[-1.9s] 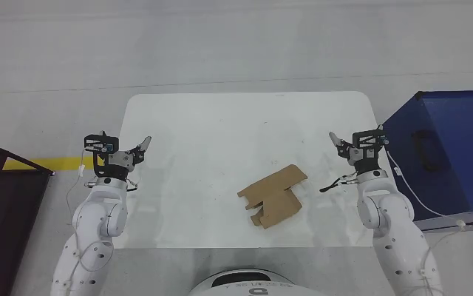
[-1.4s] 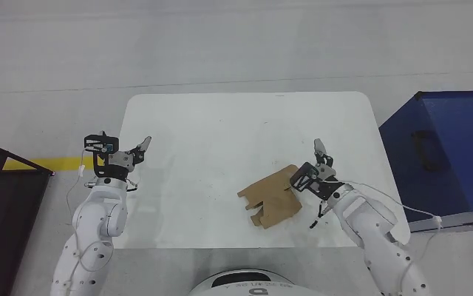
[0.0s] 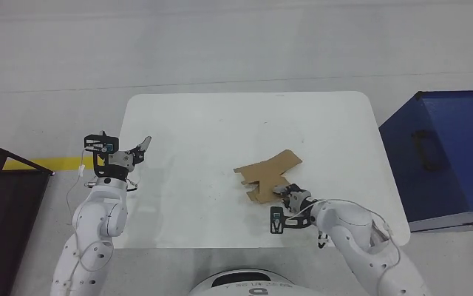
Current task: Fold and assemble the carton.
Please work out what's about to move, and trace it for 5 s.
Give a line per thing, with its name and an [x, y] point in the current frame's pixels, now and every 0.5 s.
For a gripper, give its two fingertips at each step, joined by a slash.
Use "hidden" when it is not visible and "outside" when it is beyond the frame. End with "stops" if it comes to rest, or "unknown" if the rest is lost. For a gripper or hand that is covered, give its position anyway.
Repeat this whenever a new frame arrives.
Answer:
brown cardboard carton: [268, 176] [310, 121] [378, 66] [367, 69] [337, 63] [293, 65] [265, 64] [259, 79] [278, 70] [294, 59] [306, 42]
robot's right gripper: [275, 195]/[275, 186] [311, 138]/[312, 138] [363, 91]/[363, 91] [351, 94]/[351, 93] [326, 81]/[326, 81] [298, 86]/[298, 85] [278, 89]/[279, 89] [273, 96]/[273, 95] [301, 101]/[301, 100] [312, 75]/[312, 75] [310, 67]/[310, 66]

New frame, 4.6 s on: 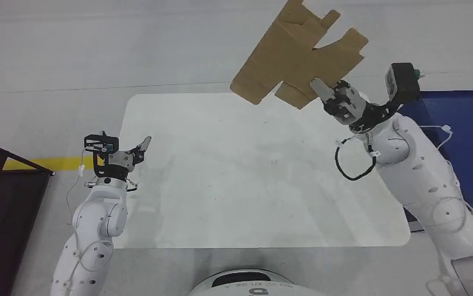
brown cardboard carton: [297, 56] [308, 38] [305, 49] [303, 59] [309, 67] [306, 74] [272, 84] [275, 78] [275, 74] [275, 74] [263, 91]
robot's left gripper: [104, 132]/[153, 138] [104, 132]/[153, 138] [104, 132]/[153, 138] [104, 132]/[153, 138] [104, 132]/[153, 138] [104, 132]/[153, 138] [181, 130]/[205, 155] [203, 130]/[213, 159] [220, 142]/[223, 165] [219, 137]/[220, 158] [219, 137]/[220, 158]
robot's right gripper: [311, 79]/[311, 79] [317, 62]/[317, 62] [313, 74]/[313, 74] [307, 76]/[308, 75] [336, 92]/[336, 91] [326, 98]/[326, 97] [285, 99]/[285, 99] [293, 89]/[293, 89] [293, 86]/[292, 86] [293, 86]/[293, 86] [278, 101]/[278, 101]

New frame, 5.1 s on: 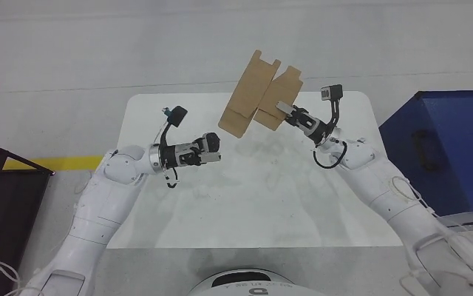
brown cardboard carton: [260, 95] [258, 105] [248, 120] [239, 123] [236, 116] [232, 109] [233, 108] [236, 110] [241, 113] [245, 116] [245, 124]
robot's left gripper: [220, 140]/[219, 158] [213, 134]/[189, 128] [226, 140]/[221, 140] [227, 141]/[227, 141] [220, 120]/[219, 120] [221, 109]/[221, 109] [224, 111]/[224, 111] [221, 113]/[213, 110] [223, 122]/[211, 117] [235, 133]/[229, 132] [216, 122]/[203, 114]
robot's right gripper: [276, 102]/[276, 102] [274, 111]/[274, 111] [261, 123]/[261, 123] [252, 135]/[252, 135] [252, 139]/[249, 139] [246, 136]/[243, 136] [242, 133]/[242, 133] [244, 132]/[244, 132] [248, 134]/[248, 134] [247, 141]/[247, 140] [257, 130]/[257, 129]

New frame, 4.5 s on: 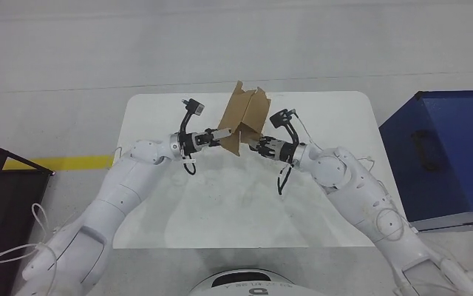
brown cardboard carton: [245, 116] [245, 124] [244, 131] [242, 138] [245, 138] [239, 138] [238, 142] [235, 145] [238, 162] [247, 149] [246, 149]
robot's left gripper: [235, 133]/[229, 132] [216, 122]/[203, 114] [212, 122]/[198, 116] [218, 126]/[207, 122] [235, 136]/[219, 129] [230, 135]/[218, 131] [218, 133]/[211, 133] [222, 132]/[218, 132] [208, 130]/[189, 121] [212, 138]/[209, 144] [230, 151]/[231, 164]
robot's right gripper: [247, 141]/[247, 140] [257, 130]/[257, 129] [266, 125]/[267, 125] [257, 138]/[257, 138] [253, 138]/[253, 138] [248, 143]/[248, 143] [253, 140]/[253, 140] [252, 144]/[253, 144] [245, 167]/[245, 167] [254, 151]/[254, 151] [251, 153]/[251, 153]

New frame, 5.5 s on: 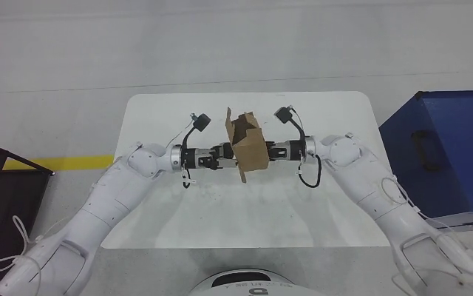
brown cardboard carton: [247, 144] [240, 146] [238, 148] [237, 158] [240, 152] [242, 147] [246, 131] [244, 149] [246, 154] [250, 156] [253, 158]
robot's left gripper: [235, 150]/[236, 165] [231, 148]/[232, 157] [229, 151]/[231, 160] [224, 150]/[223, 158] [217, 142]/[209, 145] [217, 139]/[207, 143] [213, 125]/[197, 128] [208, 122]/[191, 125] [212, 135]/[204, 142] [228, 142]/[228, 155] [240, 146]/[242, 162]
robot's right gripper: [245, 151]/[245, 151] [241, 156]/[241, 156] [242, 162]/[242, 162] [241, 175]/[241, 175] [254, 169]/[254, 169] [253, 167]/[253, 166] [256, 151]/[256, 151] [260, 145]/[260, 144] [258, 150]/[258, 150] [255, 146]/[255, 145] [249, 151]/[249, 151]

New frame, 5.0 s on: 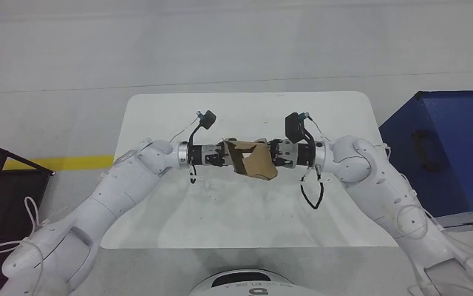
brown cardboard carton: [253, 158] [250, 159] [248, 161] [246, 160] [245, 158] [245, 157] [245, 158] [244, 157] [242, 157] [240, 155] [236, 151]
robot's left gripper: [239, 146]/[242, 162] [227, 139]/[227, 152] [226, 139]/[221, 159] [218, 142]/[215, 173] [217, 135]/[221, 165] [217, 132]/[229, 159] [221, 133]/[238, 160] [218, 140]/[232, 169] [212, 138]/[231, 170] [216, 145]/[241, 179] [211, 148]/[235, 179]

